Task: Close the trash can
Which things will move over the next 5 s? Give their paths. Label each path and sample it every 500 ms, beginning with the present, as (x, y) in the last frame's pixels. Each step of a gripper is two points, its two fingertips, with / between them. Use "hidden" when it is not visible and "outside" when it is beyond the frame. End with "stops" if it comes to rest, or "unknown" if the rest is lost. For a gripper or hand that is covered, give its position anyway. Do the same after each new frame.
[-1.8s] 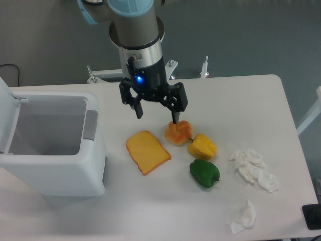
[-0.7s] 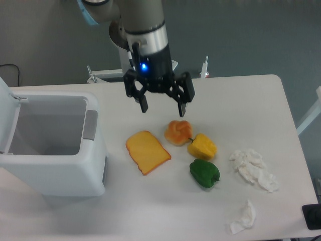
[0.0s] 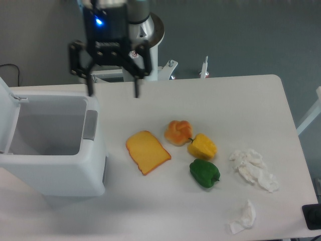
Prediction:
white trash can lid: (5, 115) (5, 115) (5, 115) (5, 115) (5, 115) (5, 115) (5, 115) (5, 111) (11, 111) (17, 111) (25, 115)
gripper: (133, 95)/(90, 94) (57, 82)/(10, 62) outside outside outside outside outside outside outside (9, 90)/outside (26, 99)/outside

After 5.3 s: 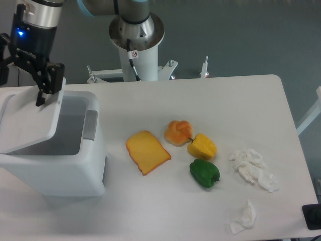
white trash can lid: (30, 118) (35, 121) (37, 122) (39, 123) (40, 124) stops
gripper: (39, 104)/(3, 84) (54, 107)/(18, 89) (64, 111)/(27, 94) (69, 115)/(33, 99) (72, 121)/(37, 106) (74, 125)/(38, 110) (77, 127)/(42, 112) (78, 127)/(42, 112) (116, 119)/(77, 110) (188, 104)/(153, 104) (244, 78)/(210, 80)

